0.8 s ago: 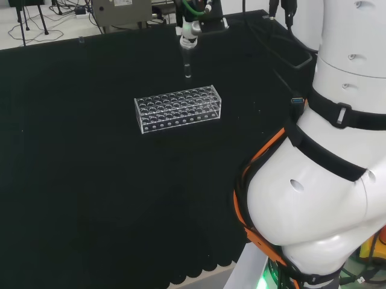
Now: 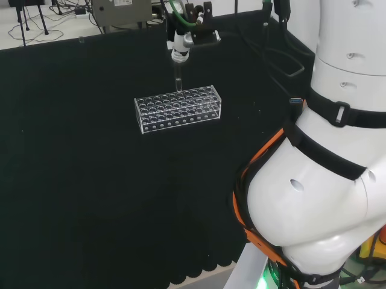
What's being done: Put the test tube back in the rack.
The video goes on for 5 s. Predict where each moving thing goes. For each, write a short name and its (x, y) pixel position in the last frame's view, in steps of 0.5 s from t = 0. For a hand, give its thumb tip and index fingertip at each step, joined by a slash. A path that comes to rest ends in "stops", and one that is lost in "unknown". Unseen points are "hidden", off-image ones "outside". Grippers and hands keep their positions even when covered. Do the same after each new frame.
clear glass test tube: (178, 70) (180, 73) (182, 76) (184, 79) (183, 81) (182, 82) (182, 83) (182, 84) (182, 85) (183, 87) (183, 90)
white and black robot hand: (180, 58)/(171, 48) (182, 62)/(174, 52) (184, 65)/(176, 55) (186, 68)/(178, 59) (185, 69)/(177, 60) (185, 71)/(177, 62) (184, 72)/(176, 63) (184, 73)/(176, 64) (184, 74)/(176, 65) (185, 77)/(177, 68) (185, 79)/(177, 71)

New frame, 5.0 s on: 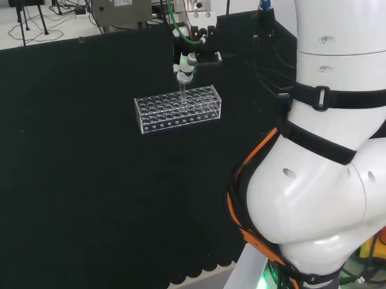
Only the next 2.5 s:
clear glass test tube: (183, 90) (183, 92) (183, 98) (183, 102) stops
white and black robot hand: (185, 79)/(177, 71) (185, 81)/(177, 73) (185, 86)/(177, 78) (183, 93)/(176, 85) (176, 89)/(171, 77) (170, 85)/(168, 71)

